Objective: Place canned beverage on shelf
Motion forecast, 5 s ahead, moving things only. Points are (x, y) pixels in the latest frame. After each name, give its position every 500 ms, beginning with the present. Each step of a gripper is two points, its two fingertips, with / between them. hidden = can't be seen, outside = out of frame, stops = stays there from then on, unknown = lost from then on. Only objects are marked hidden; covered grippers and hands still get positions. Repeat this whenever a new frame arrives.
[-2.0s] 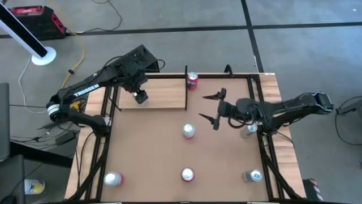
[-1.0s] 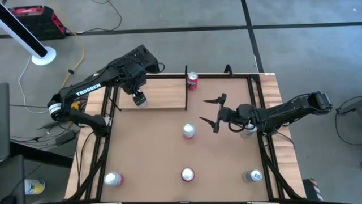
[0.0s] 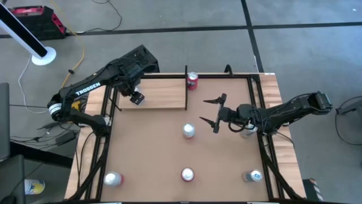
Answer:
silver soda can: (139, 96) (139, 96) hidden (137, 96) (137, 95) (134, 91) (132, 90) stops
robot's left gripper: (130, 94)/(137, 99) (133, 103)/(139, 108) (146, 102)/(149, 109) (145, 103)/(145, 103) (142, 98)/(142, 98) (139, 88)/(139, 88) (136, 87)/(136, 87) (138, 81)/(138, 81) (130, 77)/(130, 77) (129, 75)/(129, 75) (128, 78)/(128, 78)

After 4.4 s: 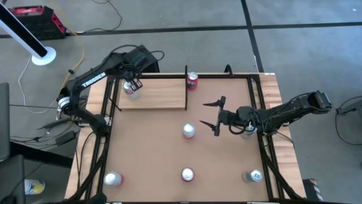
robot's left gripper: (130, 75)/(130, 75) (127, 79)/(127, 79) (129, 76)/(129, 76) (131, 77)/(131, 77) (131, 76)/(131, 76) (131, 78)/(131, 78) (130, 81)/(130, 81) (130, 80)/(130, 80) (137, 83)/(137, 83) (137, 92)/(137, 92) (138, 90)/(138, 90)
robot's right gripper: (199, 121)/(203, 105) (199, 120)/(203, 104) (199, 120)/(203, 104) (199, 120)/(203, 104) (199, 120)/(203, 104) (199, 120)/(203, 104) (199, 120)/(203, 104) (199, 120)/(203, 104) (199, 115)/(204, 99) (201, 84)/(209, 74) (193, 81)/(201, 72)

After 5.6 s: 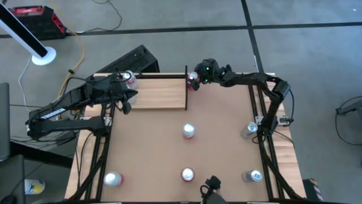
red soda can: (192, 81) (193, 81) (186, 77) (174, 77) (152, 88) (148, 94) (148, 94) (148, 94) (148, 95) (148, 94) (147, 91)
robot's left gripper: (138, 91)/(138, 91) (137, 91)/(137, 91) (137, 92)/(137, 92) (137, 92)/(137, 92) (136, 93)/(136, 93) (136, 93)/(136, 93) (136, 93)/(136, 93) (136, 94)/(136, 94) (148, 103)/(148, 103) (150, 94)/(150, 94) (148, 92)/(148, 92)
robot's right gripper: (187, 80)/(194, 72) (189, 80)/(195, 73) (193, 69)/(201, 61) (169, 83)/(175, 72) (147, 90)/(150, 80) (143, 95)/(146, 86) (142, 96)/(146, 84) (148, 90)/(152, 77) (173, 94)/(175, 81) (193, 108)/(197, 95) (196, 104)/(202, 91)

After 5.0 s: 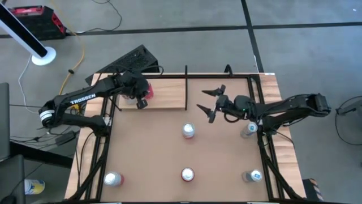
red soda can: (147, 91) (146, 88) (146, 86) (145, 83) (145, 81) stops
robot's left gripper: (148, 92)/(148, 92) (147, 91)/(147, 91) (147, 90)/(147, 90) (146, 87)/(146, 87) (146, 84)/(146, 84) (147, 85)/(147, 85) (161, 110)/(161, 110) (165, 156)/(165, 156) (174, 171)/(170, 174) (184, 168)/(176, 179) (185, 166)/(177, 177)
robot's right gripper: (196, 104)/(202, 91) (196, 105)/(201, 91) (196, 105)/(201, 91) (196, 105)/(201, 91) (196, 105)/(201, 91) (196, 105)/(201, 92) (196, 105)/(201, 92) (196, 105)/(201, 92) (197, 118)/(201, 105) (199, 120)/(206, 108) (199, 116)/(206, 104)

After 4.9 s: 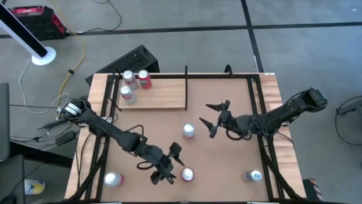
red soda can: (188, 175) (188, 175) (188, 175) (188, 175) (188, 175) (188, 175) (188, 175) (188, 175) (188, 175) (186, 171) (173, 140)
robot's left gripper: (185, 166)/(177, 177) (185, 168)/(177, 179) (186, 171)/(175, 184) (193, 169)/(182, 184) (194, 169)/(184, 182) (195, 167)/(185, 181) (194, 167)/(184, 180) (194, 168)/(184, 180) (194, 170)/(186, 179) (191, 166)/(183, 176) (177, 148)/(170, 159)

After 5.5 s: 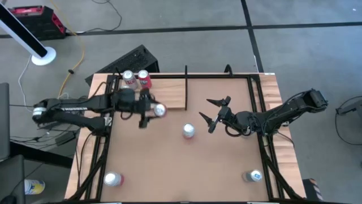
red soda can: (160, 110) (158, 93) (159, 93) (159, 94) (159, 94) (159, 95) (159, 95) (159, 95) (154, 94) (149, 94) (146, 95)
robot's left gripper: (161, 103)/(161, 115) (158, 85)/(160, 94) (159, 86)/(162, 94) (158, 86)/(162, 95) (156, 85)/(160, 95) (159, 79)/(164, 90) (166, 84)/(167, 86) (168, 88)/(168, 88) (163, 88)/(163, 88) (158, 93)/(158, 93) (151, 93)/(151, 93)

